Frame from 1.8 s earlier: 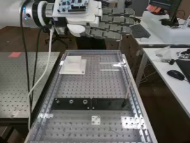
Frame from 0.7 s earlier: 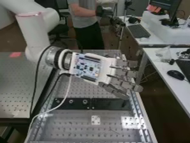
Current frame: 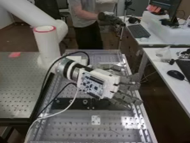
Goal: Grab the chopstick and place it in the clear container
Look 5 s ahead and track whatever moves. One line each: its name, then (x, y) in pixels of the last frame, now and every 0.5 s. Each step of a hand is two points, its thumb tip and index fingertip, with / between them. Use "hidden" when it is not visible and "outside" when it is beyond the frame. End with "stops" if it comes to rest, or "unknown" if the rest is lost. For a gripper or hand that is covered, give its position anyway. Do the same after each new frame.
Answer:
five-fingered robot hand: (122, 69)/(139, 76) (123, 75)/(139, 81) (125, 81)/(138, 85) (126, 80)/(138, 84) (127, 80)/(138, 83) (128, 81)/(135, 82) (128, 84)/(131, 82) (128, 85)/(131, 83) (129, 83)/(132, 81) (130, 70)/(134, 67) (123, 46)/(127, 44)
human hand in black glove on the left: (113, 14)/(118, 18) (114, 16)/(120, 20) (115, 18)/(121, 20) (115, 17)/(121, 20) (116, 17)/(121, 20) (116, 17)/(121, 20) (116, 18)/(120, 19) (116, 18)/(120, 19) (116, 15)/(119, 17) (113, 9)/(116, 11) (108, 4)/(110, 6)

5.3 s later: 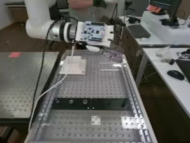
wooden chopstick: (99, 25) (95, 24) (98, 30) (103, 40) (108, 52) (110, 58) (110, 62) (110, 67) stops
five-fingered robot hand: (112, 33)/(117, 30) (104, 35)/(109, 36) (106, 40)/(111, 40) (110, 47)/(114, 48) (114, 55)/(118, 56) (115, 55)/(120, 58) (116, 52)/(122, 57) (116, 40)/(126, 43) (114, 25)/(131, 26) (111, 10)/(128, 14) (123, 1)/(144, 7)
human hand in black glove on the left: (104, 3)/(106, 5) (105, 4)/(107, 7) (106, 6)/(108, 9) (107, 8)/(109, 11) (108, 9)/(109, 14) (109, 9)/(110, 13) (110, 7)/(112, 11) (110, 3)/(113, 6) outside outside outside

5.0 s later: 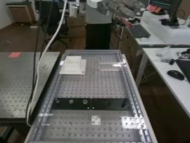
five-fingered robot hand: (123, 1)/(144, 7) (124, 0)/(146, 3) (125, 0)/(147, 2) (125, 0)/(148, 1) (125, 0)/(148, 1) (125, 0)/(148, 1) (125, 0)/(149, 1) (125, 0)/(148, 1) (125, 0)/(148, 1) (126, 0)/(149, 1) outside
human hand, bare on the right: (129, 27)/(133, 28) (132, 30)/(137, 30) (132, 31)/(138, 32) (132, 31)/(138, 32) (132, 31)/(139, 32) (132, 32)/(139, 31) (132, 31)/(139, 31) (132, 31)/(139, 31) (132, 31)/(139, 32) (133, 31)/(140, 30) (126, 32)/(131, 32)

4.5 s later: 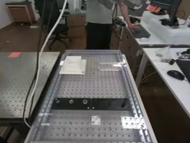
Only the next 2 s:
human hand, bare on the right: (133, 31)/(140, 30) (126, 32)/(131, 32) (120, 33)/(123, 34) (113, 33)/(114, 36) (112, 31)/(113, 33)

